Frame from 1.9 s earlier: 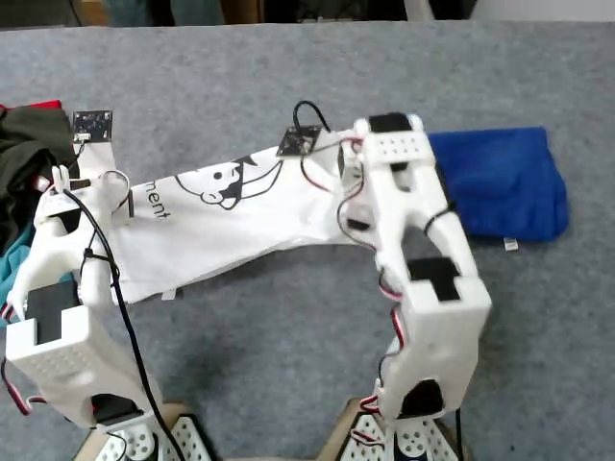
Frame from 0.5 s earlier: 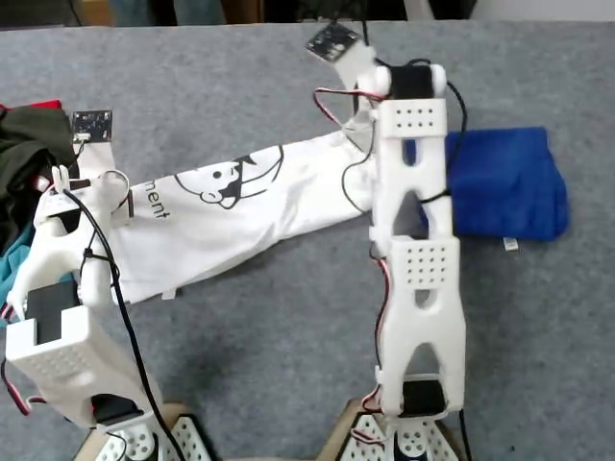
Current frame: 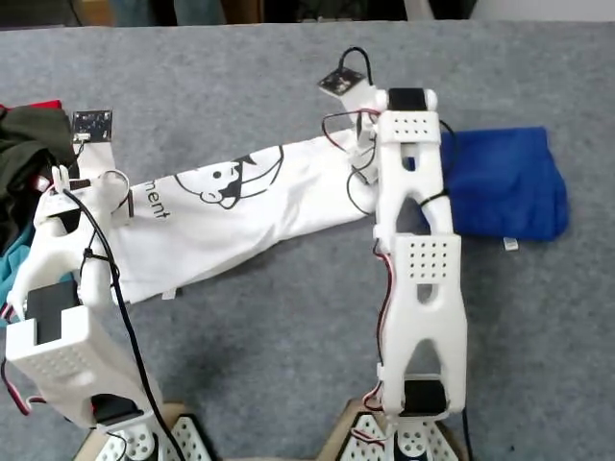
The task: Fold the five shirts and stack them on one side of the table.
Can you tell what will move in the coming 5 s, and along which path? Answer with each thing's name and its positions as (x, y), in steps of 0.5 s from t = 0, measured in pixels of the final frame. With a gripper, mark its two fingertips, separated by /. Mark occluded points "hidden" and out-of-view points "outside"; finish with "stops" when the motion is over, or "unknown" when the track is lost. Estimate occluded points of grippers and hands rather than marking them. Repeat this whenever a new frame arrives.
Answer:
white printed shirt: (228, 212) (228, 212) (228, 212) (228, 212) (228, 212) (225, 213) (242, 207) (260, 201) (279, 196) (291, 192) (294, 188)
left gripper: (117, 229)/(126, 225) (117, 229)/(126, 225) (93, 211)/(114, 206) (69, 194)/(103, 186) (75, 263)/(119, 252) (100, 265)/(111, 261) (150, 233)/(161, 230) (200, 200)/(211, 198) (273, 184)/(283, 184) (328, 177)/(337, 178) (345, 180)/(355, 181)
right gripper: (379, 180)/(370, 185) (377, 153)/(368, 158) (371, 166)/(362, 171) (366, 179)/(357, 184) (363, 217)/(353, 223) (363, 217)/(353, 223) (413, 167)/(401, 170) (463, 118)/(449, 118) (512, 108)/(497, 105) (542, 107)/(527, 103) (543, 106)/(529, 102)

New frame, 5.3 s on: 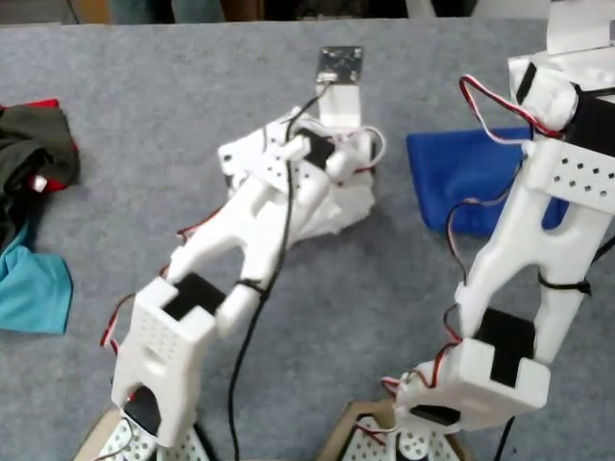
left gripper: (350, 182)/(361, 183) (317, 149)/(344, 146) (247, 159)/(265, 155) (190, 167)/(202, 161) (171, 165)/(183, 160) (157, 164)/(168, 159) (157, 164)/(168, 159) (147, 157)/(159, 152) (130, 148)/(142, 143) (125, 150)/(136, 145) (125, 150)/(136, 145)
right gripper: (544, 106)/(529, 102) (544, 106)/(529, 102) (449, 161)/(437, 160) (374, 199)/(364, 202) (363, 165)/(352, 168) (363, 130)/(351, 132) (384, 117)/(368, 118) (394, 155)/(365, 156) (382, 200)/(349, 204) (362, 211)/(344, 215) (363, 210)/(347, 213)

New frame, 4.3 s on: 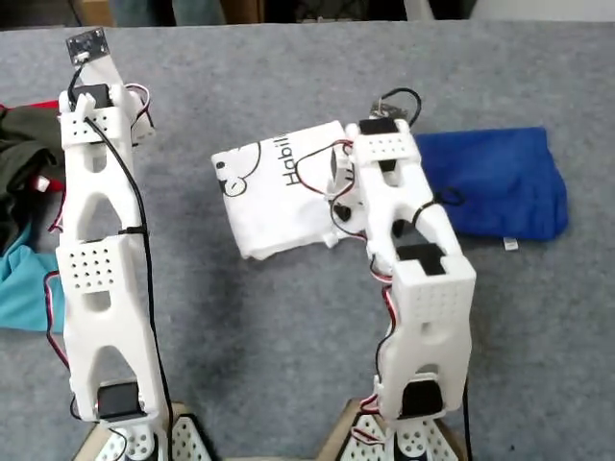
white printed shirt: (294, 190) (294, 190) (294, 190) (294, 190) (342, 181) (389, 171) (460, 162) (496, 172) (501, 176) stops
left gripper: (125, 150)/(136, 145) (125, 150)/(136, 145) (125, 150)/(136, 145) (125, 150)/(136, 145) (125, 150)/(136, 145) (125, 150)/(136, 145) (125, 150)/(136, 145) (125, 150)/(136, 145) (63, 164)/(88, 151) (2, 179)/(40, 158) outside
right gripper: (362, 211)/(343, 215) (363, 210)/(346, 214) (363, 209)/(349, 213) (363, 208)/(352, 211) (412, 189)/(401, 190) (462, 170)/(451, 168) (530, 166)/(520, 162) (562, 177)/(552, 172) (574, 178)/(560, 171) (568, 177)/(551, 170) (528, 177)/(513, 173)

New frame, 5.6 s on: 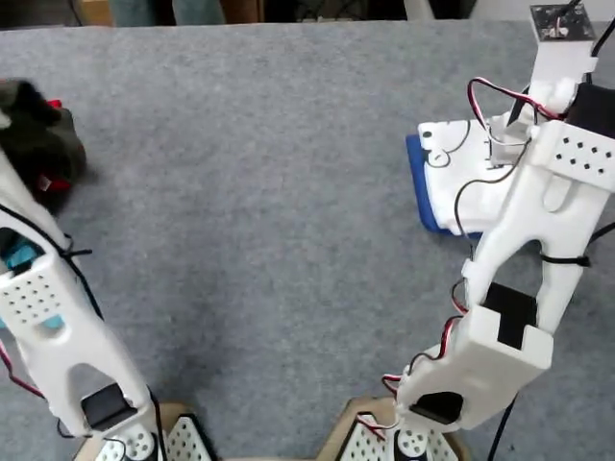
dark olive shirt: (31, 147) (104, 179) (178, 210) (252, 242) (242, 246) (219, 255) (188, 268) (157, 281) (166, 282) (202, 275) (230, 269)
left gripper: (0, 134)/(8, 128) (49, 159)/(58, 152) (97, 184)/(108, 176) (146, 209)/(159, 201) (123, 252)/(135, 245) (93, 283)/(103, 277) (56, 307)/(66, 300) (20, 331)/(29, 323) (25, 340)/(34, 332) (58, 339)/(66, 330) (85, 339)/(94, 331)
right gripper: (520, 176)/(505, 173) (486, 183)/(470, 182) (452, 191)/(435, 190) (418, 199)/(400, 199) (383, 208)/(359, 210) (339, 225)/(315, 229) (290, 247)/(268, 255) (241, 269)/(221, 280) (256, 269)/(238, 280) (315, 255)/(297, 264) (357, 243)/(341, 251)

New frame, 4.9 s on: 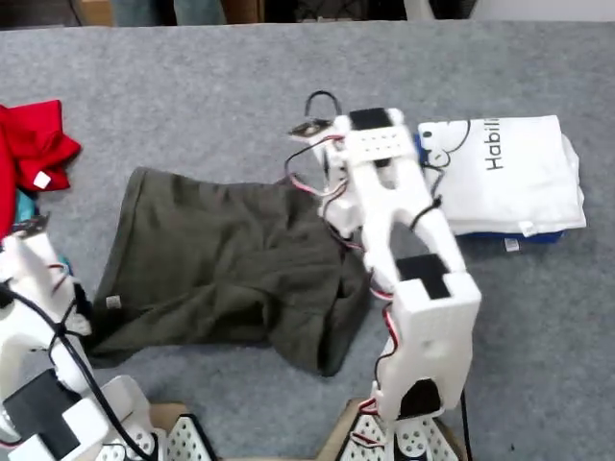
left gripper: (84, 338)/(92, 329) (90, 345)/(99, 336) (95, 351)/(105, 342) (95, 351)/(105, 342) (95, 351)/(105, 342) (95, 346)/(105, 338) (97, 325)/(107, 316) (99, 303)/(109, 294) (102, 281)/(112, 272) (108, 258)/(119, 250) (111, 249)/(121, 241)
right gripper: (361, 243)/(345, 252) (342, 241)/(323, 251) (327, 240)/(308, 249) (334, 237)/(317, 248) (334, 239)/(318, 249) (332, 244)/(321, 251) (338, 231)/(327, 238) (345, 217)/(333, 225) (347, 216)/(333, 224) (342, 233)/(324, 242) (340, 241)/(320, 251)

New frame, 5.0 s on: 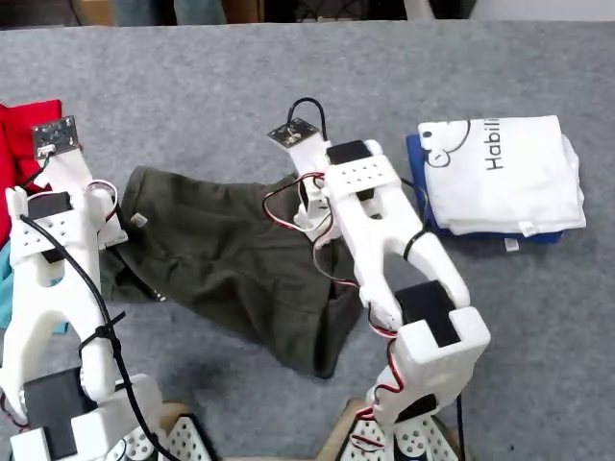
dark olive shirt: (234, 259) (234, 259) (234, 259) (234, 259) (235, 233) (234, 156) (231, 186) (234, 199) (234, 199) (231, 215) (227, 236)
left gripper: (111, 249)/(121, 241) (111, 249)/(121, 241) (111, 249)/(121, 241) (111, 249)/(121, 241) (111, 231)/(122, 224) (109, 163)/(122, 154) (98, 180)/(110, 171) (89, 249)/(100, 241) stops
right gripper: (340, 241)/(320, 251) (338, 242)/(318, 252) (322, 244)/(306, 253) (320, 246)/(309, 253) (324, 211)/(313, 217) (336, 148)/(324, 154) (339, 168)/(326, 173) (316, 182)/(304, 186) (303, 171)/(288, 175) (320, 222)/(307, 227) (346, 287)/(333, 295)

